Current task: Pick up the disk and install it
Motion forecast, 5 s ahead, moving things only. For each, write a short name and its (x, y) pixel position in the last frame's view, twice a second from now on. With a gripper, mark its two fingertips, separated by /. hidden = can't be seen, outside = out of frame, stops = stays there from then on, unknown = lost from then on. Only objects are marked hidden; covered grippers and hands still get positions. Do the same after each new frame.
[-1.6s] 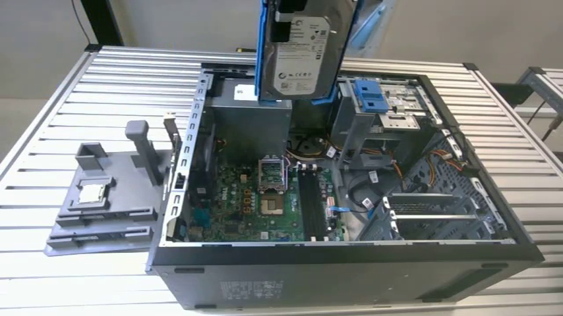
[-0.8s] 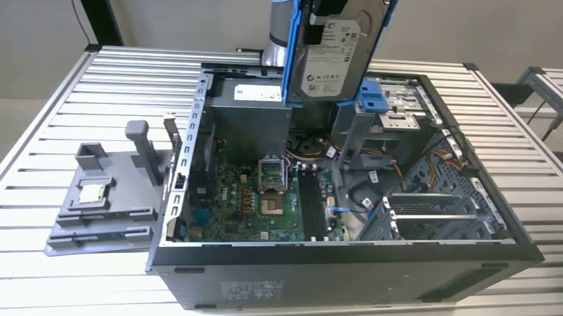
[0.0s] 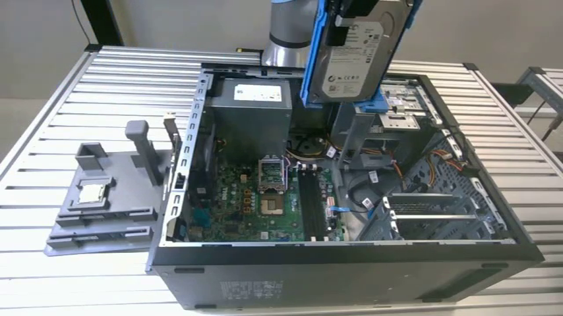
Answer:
hard disk in blue caddy: (356, 44) (370, 46) (382, 47) (390, 49) (398, 50) (398, 50) (401, 52) (406, 55) (411, 61) (417, 67) (421, 72)
gripper: (335, 40)/(335, 40) (348, 40)/(348, 40) (360, 41)/(360, 41) (373, 42)/(373, 42) (376, 43)/(376, 43) (376, 43)/(376, 43) (378, 43)/(378, 43) (383, 48)/(383, 48) (387, 54)/(387, 54) (392, 61)/(392, 61) (396, 67)/(396, 67)

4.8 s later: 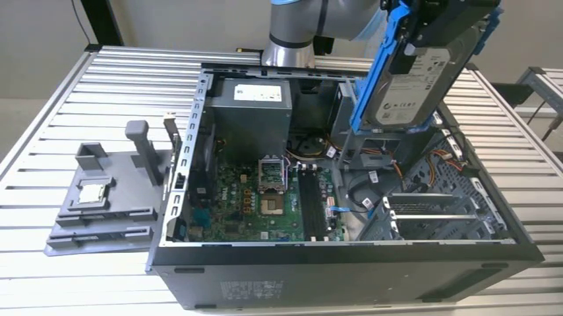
hard disk in blue caddy: (420, 71) (422, 74) (425, 78) (426, 80) (427, 82) (428, 84) (431, 86) (439, 93) (446, 99) (454, 106) (456, 108)
gripper: (394, 65)/(394, 65) (397, 70)/(397, 70) (398, 71)/(398, 71) (398, 72)/(398, 72) (398, 72)/(398, 72) (398, 73)/(398, 73) (400, 77)/(400, 77) (407, 82)/(407, 82) (415, 89)/(415, 89) (424, 95)/(424, 95) (425, 96)/(425, 96)

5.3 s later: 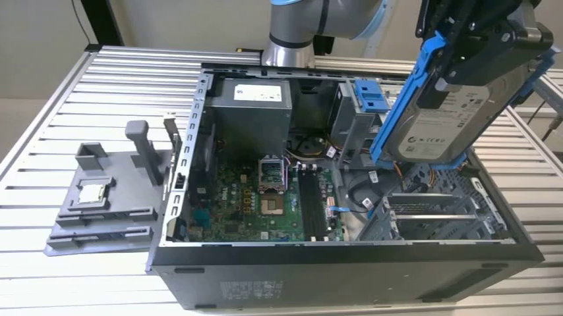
hard disk in blue caddy: (456, 108) (456, 111) (459, 117) (465, 125) (470, 130) (472, 132) (473, 134) (475, 135) (475, 137) stops
gripper: (425, 96)/(425, 96) (425, 99)/(425, 99) (427, 104)/(427, 104) (435, 113)/(435, 113) (439, 117)/(439, 117) (440, 118)/(440, 118) (441, 119)/(441, 119) (442, 121)/(442, 121) stops

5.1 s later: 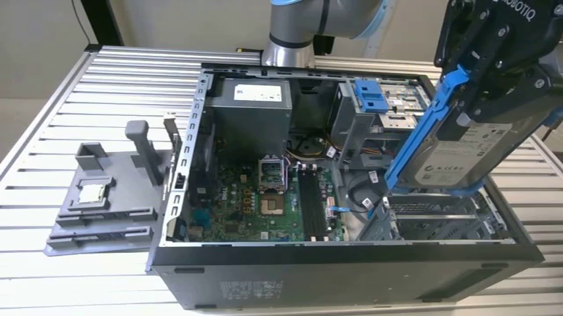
hard disk in blue caddy: (476, 140) (476, 142) (477, 144) (477, 146) (478, 150) (479, 152) (478, 154) (477, 156) stops
gripper: (444, 126)/(444, 126) (446, 127)/(446, 127) (446, 128)/(446, 128) (447, 131)/(447, 131) (449, 134)/(449, 134) (449, 136)/(449, 136) (448, 137)/(448, 137) (448, 139)/(448, 139) stops

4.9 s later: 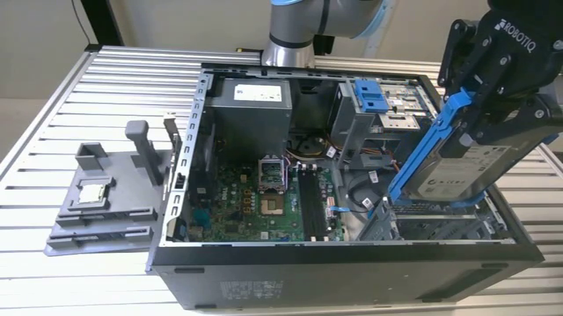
hard disk in blue caddy: (475, 159) (474, 160) (472, 162) (471, 163) (468, 166) (466, 169) (463, 172) (459, 177) (454, 183) (450, 187) (447, 190)
gripper: (448, 142)/(448, 142) (447, 144)/(447, 144) (446, 145)/(446, 145) (446, 147)/(446, 147) (446, 150)/(446, 150) (445, 153)/(445, 153) (442, 158)/(442, 158) (439, 163)/(439, 163) (435, 168)/(435, 168) (432, 173)/(432, 173) (429, 177)/(429, 177)

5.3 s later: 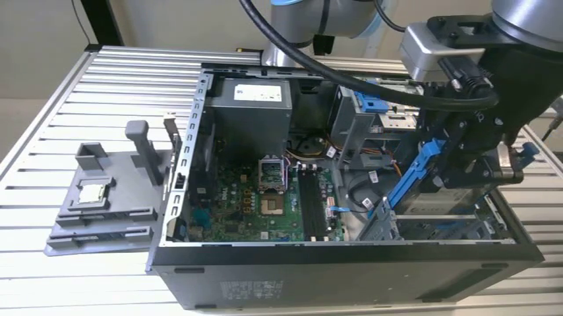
hard disk in blue caddy: (444, 192) (442, 195) (442, 196) (442, 196) (442, 196) (442, 196) (431, 214) (422, 227) stops
gripper: (428, 179)/(428, 179) (425, 182)/(425, 182) (425, 182)/(425, 182) (425, 182)/(425, 182) (426, 182)/(426, 182) (425, 182)/(425, 182) (421, 166)/(436, 195) (417, 149)/(447, 207) (417, 149)/(447, 207) (419, 148)/(449, 207) (428, 146)/(459, 205)

